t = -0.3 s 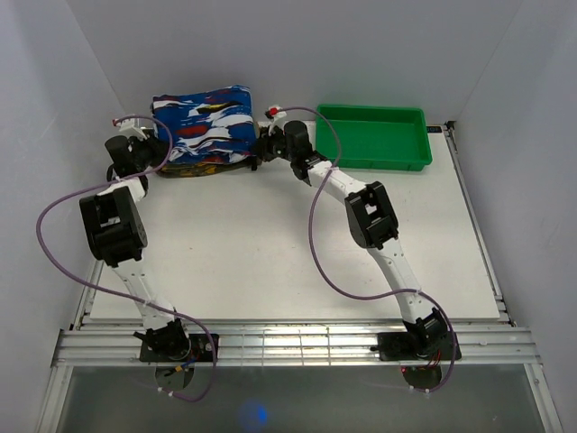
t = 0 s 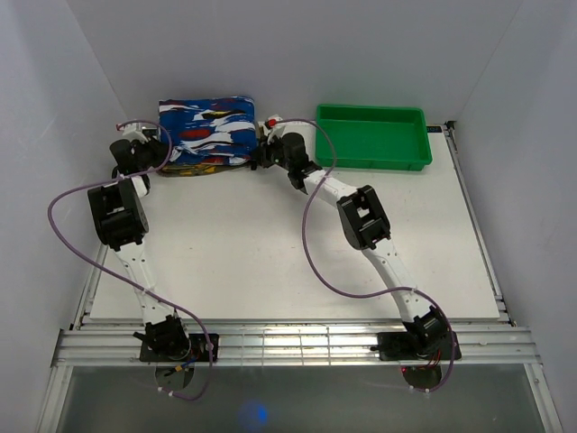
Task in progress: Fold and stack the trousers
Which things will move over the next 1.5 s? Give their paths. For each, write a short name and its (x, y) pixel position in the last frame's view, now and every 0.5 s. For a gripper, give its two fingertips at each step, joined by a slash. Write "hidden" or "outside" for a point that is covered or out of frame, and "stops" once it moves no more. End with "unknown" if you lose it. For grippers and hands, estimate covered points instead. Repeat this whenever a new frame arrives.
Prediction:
robot's left gripper: (169, 146)/(172, 146) (132, 127)/(152, 119) (128, 114)/(152, 111) (201, 206)/(222, 205)
robot's right gripper: (252, 152)/(253, 151) (253, 140)/(272, 130) (322, 142)/(347, 123) (374, 217)/(400, 209)

